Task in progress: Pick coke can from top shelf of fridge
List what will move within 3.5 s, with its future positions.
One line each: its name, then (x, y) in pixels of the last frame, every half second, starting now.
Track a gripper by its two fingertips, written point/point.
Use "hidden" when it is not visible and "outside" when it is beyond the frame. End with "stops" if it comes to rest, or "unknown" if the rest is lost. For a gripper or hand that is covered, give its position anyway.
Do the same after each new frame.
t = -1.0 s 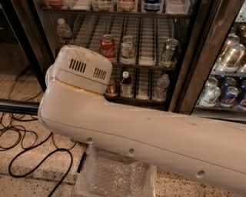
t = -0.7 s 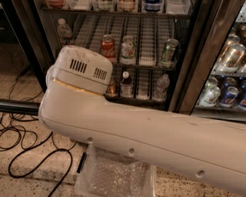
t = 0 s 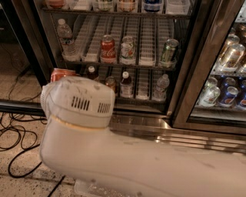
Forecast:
red coke can: (63, 88) (67, 95) (71, 102) (85, 104) (111, 113) (113, 114) (114, 120) (109, 126)
robot gripper: (49, 87)/(75, 86) (52, 95)/(78, 93) (55, 103)/(82, 100) (70, 104)/(94, 101) (99, 110)/(117, 109) (100, 112)/(118, 110) (102, 118)/(118, 116) (98, 123)/(113, 122)

